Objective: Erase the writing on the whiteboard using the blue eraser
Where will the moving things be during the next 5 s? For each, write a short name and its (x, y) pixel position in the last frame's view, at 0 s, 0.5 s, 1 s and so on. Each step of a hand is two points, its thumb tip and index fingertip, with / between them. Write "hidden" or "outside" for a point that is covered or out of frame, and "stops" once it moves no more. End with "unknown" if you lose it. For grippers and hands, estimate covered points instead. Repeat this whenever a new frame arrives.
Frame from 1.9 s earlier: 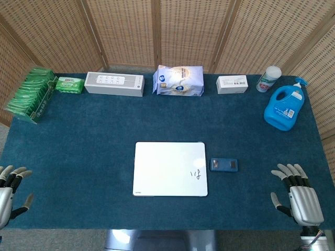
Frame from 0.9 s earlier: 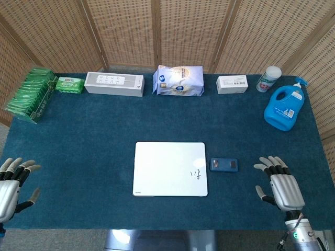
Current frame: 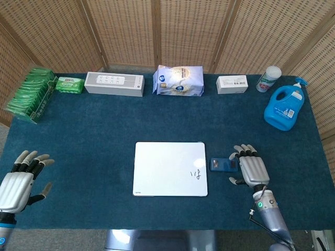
blue eraser: (224, 165) (224, 165) (224, 165) (224, 165) (224, 165) (223, 165) (220, 165) (205, 175) (191, 182) (186, 178) (186, 178)
left robot hand: (51, 183)/(54, 161) (48, 179)/(51, 157) (48, 179)/(51, 157) (48, 179)/(51, 157) (47, 179)/(50, 157) (46, 179)/(49, 156) (45, 179)/(48, 156) (44, 177)/(47, 155) (41, 177)/(44, 155) stops
right robot hand: (230, 178)/(230, 158) (225, 176)/(225, 157) (226, 175)/(226, 155) (227, 174)/(227, 156) (227, 174)/(227, 156) (228, 174)/(227, 158) (224, 174)/(223, 158) (211, 184)/(209, 167) (197, 189)/(194, 173) (193, 185)/(189, 169) (192, 185)/(189, 169)

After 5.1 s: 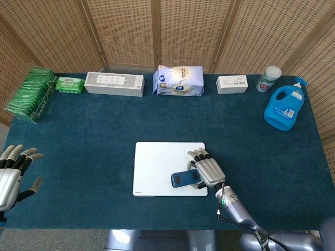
blue eraser: (186, 178) (187, 178) (187, 173) (189, 167) (194, 169) (198, 172) (194, 169) (197, 175) (194, 172) (195, 171) (196, 176)
right robot hand: (192, 185)/(189, 169) (193, 185)/(189, 169) (194, 179)/(190, 164) (196, 174)/(192, 158) (200, 176)/(197, 161) (204, 178)/(201, 163) (200, 176)/(197, 161) (203, 182)/(199, 166) (200, 178)/(197, 163) (201, 178)/(198, 163) (202, 183)/(198, 167)

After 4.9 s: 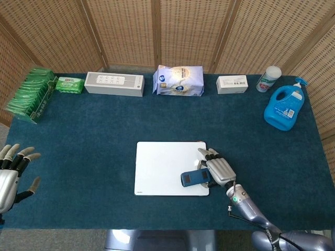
blue eraser: (196, 177) (196, 170) (197, 173) (196, 172) (197, 170) (200, 176) (199, 169) (198, 168) (195, 176) (200, 183) (204, 177)
right robot hand: (202, 184)/(198, 168) (202, 177)/(199, 162) (203, 180)/(200, 165) (202, 179)/(199, 163) (203, 177)/(200, 161) (206, 183)/(203, 168) (204, 176)/(202, 160) (203, 174)/(200, 159) (201, 183)/(198, 167) (206, 189)/(204, 174) (210, 184)/(207, 168)

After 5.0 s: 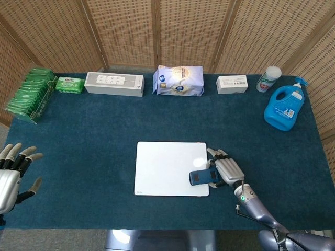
blue eraser: (204, 177) (199, 177) (194, 179) (193, 175) (193, 168) (194, 169) (199, 170) (196, 169) (191, 166) (193, 166) (203, 172)
left robot hand: (40, 178)/(42, 155) (40, 178)/(41, 155) (37, 178)/(39, 156) (36, 179)/(38, 156) (35, 179)/(37, 156) (34, 179)/(35, 156) (38, 179)/(40, 156) (39, 179)/(40, 157) (37, 180)/(39, 157) (36, 180)/(38, 157) (40, 179)/(42, 156)
right robot hand: (210, 184)/(207, 168) (206, 183)/(202, 168) (200, 186)/(197, 170) (199, 181)/(196, 166) (199, 175)/(195, 159) (199, 175)/(197, 160) (205, 177)/(202, 162) (202, 176)/(199, 160) (197, 173)/(194, 157) (198, 173)/(195, 157) (208, 178)/(206, 163)

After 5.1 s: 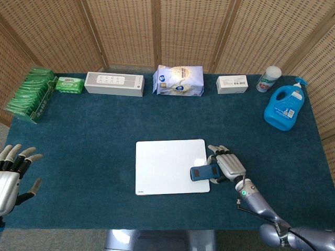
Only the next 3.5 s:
blue eraser: (205, 173) (200, 166) (203, 170) (218, 170) (229, 168) (232, 167) stops
left robot hand: (40, 179)/(42, 156) (38, 179)/(39, 157) (38, 179)/(40, 157) (47, 179)/(50, 157) (49, 180)/(51, 157) (49, 181)/(51, 158) (47, 182)/(50, 160) (47, 187)/(48, 166)
right robot hand: (210, 179)/(208, 164) (206, 173)/(204, 157) (209, 177)/(206, 161) (223, 178)/(221, 161) (233, 176)/(232, 160) (235, 174)/(234, 149) (238, 167)/(240, 137) (259, 166)/(262, 141)

